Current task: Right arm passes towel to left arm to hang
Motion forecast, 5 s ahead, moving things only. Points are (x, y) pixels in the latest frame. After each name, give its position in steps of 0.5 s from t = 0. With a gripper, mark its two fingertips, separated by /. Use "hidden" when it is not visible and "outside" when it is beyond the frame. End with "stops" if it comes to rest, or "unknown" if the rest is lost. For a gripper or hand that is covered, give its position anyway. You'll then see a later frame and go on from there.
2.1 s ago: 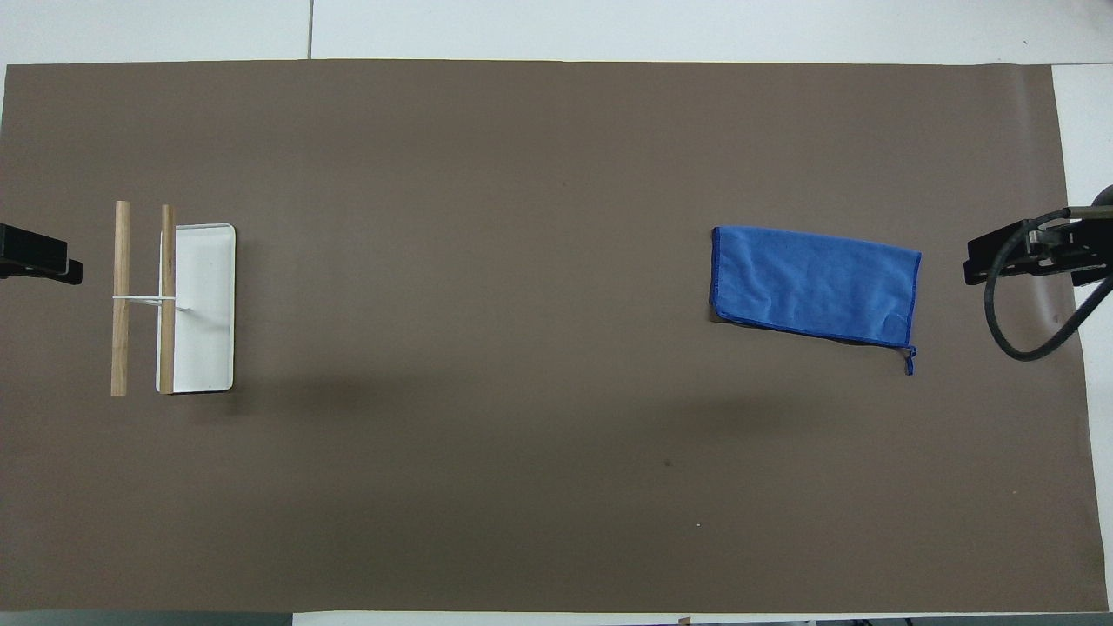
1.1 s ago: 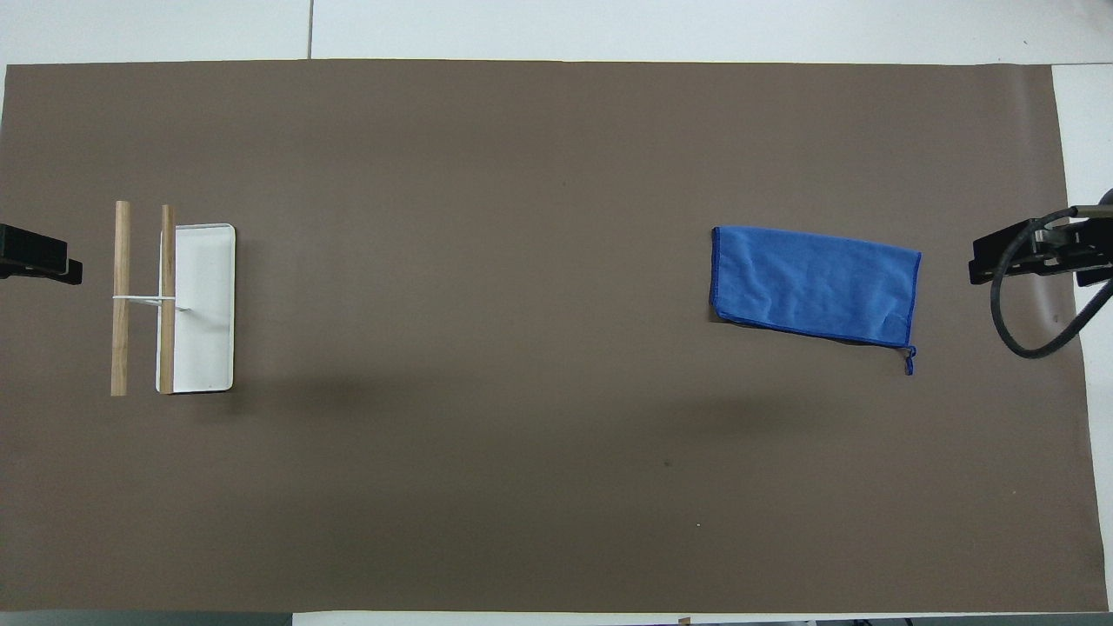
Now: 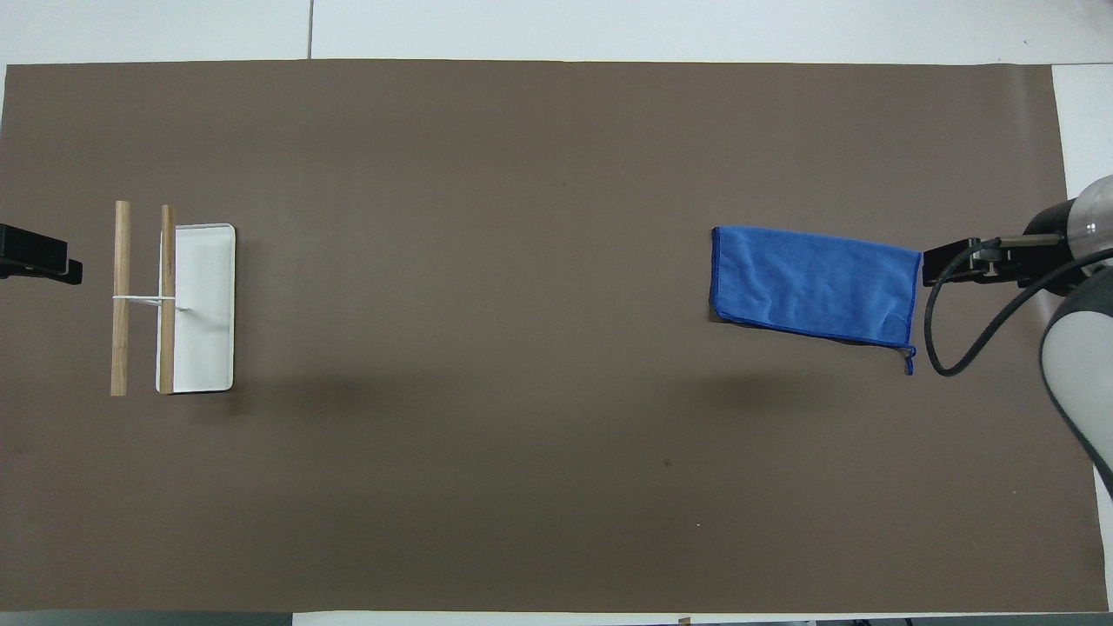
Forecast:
blue towel: (814, 285) (814, 285) (814, 285) (814, 285) (814, 283) (805, 276) (778, 234) (603, 195) (479, 185) (420, 190) (392, 211)
robot's left gripper: (70, 273)/outside (70, 273)/outside (70, 273)/outside (70, 273)/outside (70, 273)/outside (70, 273)/outside (70, 273)/outside (70, 273)/outside (70, 273)/outside (85, 272)/outside (133, 256)/(45, 272)
robot's right gripper: (1018, 277)/(930, 276) (919, 290)/(847, 288) (887, 292)/(823, 291) (878, 295)/(818, 292) (857, 291)/(824, 290) (839, 280)/(835, 280) (780, 238)/(776, 238) (614, 180)/(610, 177) (483, 164)/(481, 159) (431, 168)/(429, 163) (407, 183)/(405, 178)

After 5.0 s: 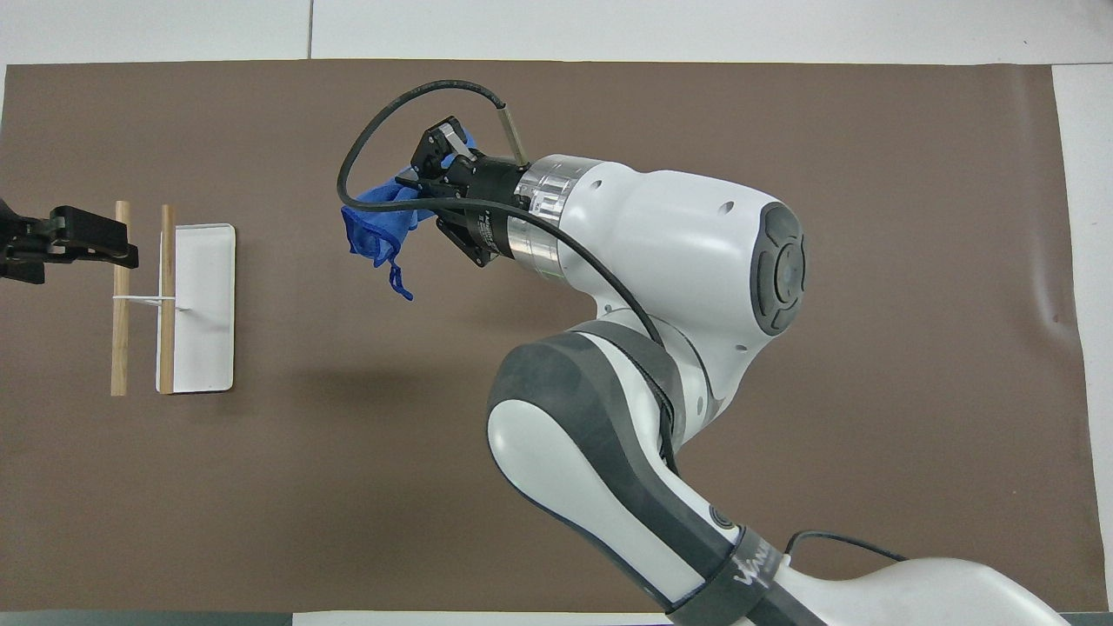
blue towel: (393, 210) (370, 219) (347, 228) (335, 235) (335, 231) (347, 221) (339, 213) (254, 221) (157, 243) (115, 267) (131, 279)
robot's left gripper: (129, 257)/(40, 272) (225, 238)/(162, 281) (283, 198)/(260, 271) (323, 217)/(319, 293) (338, 232)/(338, 268) (326, 237)/(326, 240) (298, 209)/(298, 212) (201, 202)/(200, 205) (81, 216)/(81, 219) outside (44, 293)/(44, 296)
robot's right gripper: (408, 183)/(405, 178) (378, 197)/(376, 192) (355, 209)/(353, 204) (345, 213)/(342, 209) (346, 211)/(343, 206) (356, 202)/(353, 196) (474, 180)/(428, 125) (660, 148)/(597, 112) (788, 167)/(715, 151) (967, 204)/(878, 198) outside/(1013, 243)

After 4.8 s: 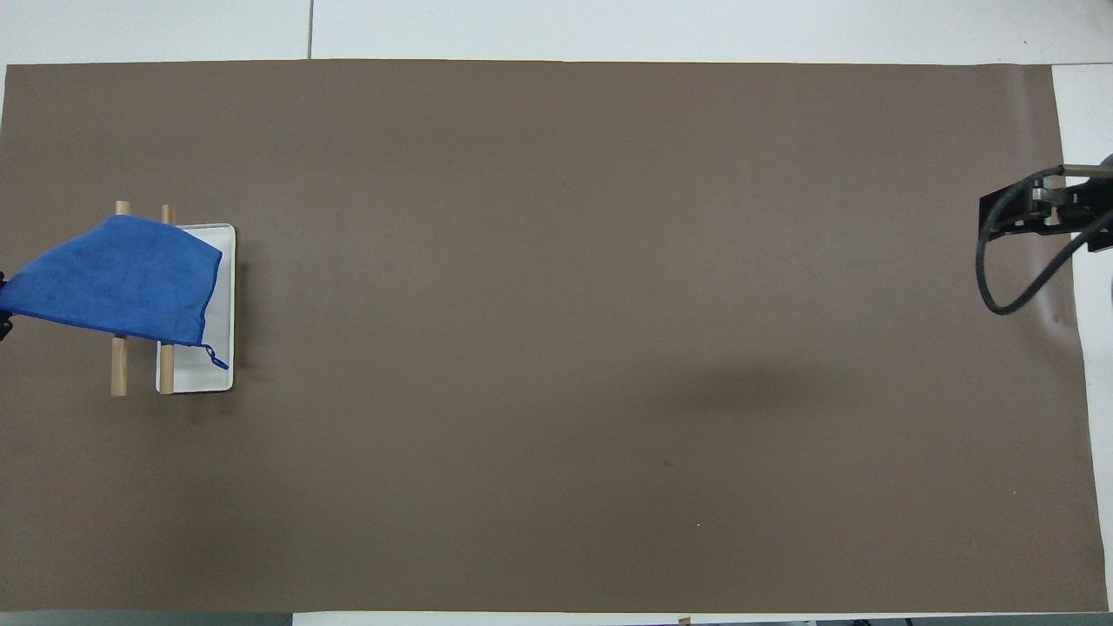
blue towel: (127, 280) (139, 278) (145, 280) (158, 278) stops
robot's left gripper: (24, 289)/(25, 292) (65, 298)/(65, 301) (4, 246)/(15, 303) (2, 204)/outside (85, 208)/(19, 244) (139, 226)/(59, 248) (156, 254)/(72, 272) (132, 268)/(44, 274) stops
robot's right gripper: (1087, 238)/(985, 229) (1104, 263)/(1001, 256) (1082, 263)/(981, 258) (1083, 265)/(981, 260) (1086, 267)/(985, 261) (1092, 269)/(991, 262) (1089, 272)/(988, 266) (1085, 272)/(984, 267) (1083, 273)/(982, 268) (1083, 273)/(982, 268) (1100, 272)/(1000, 269)

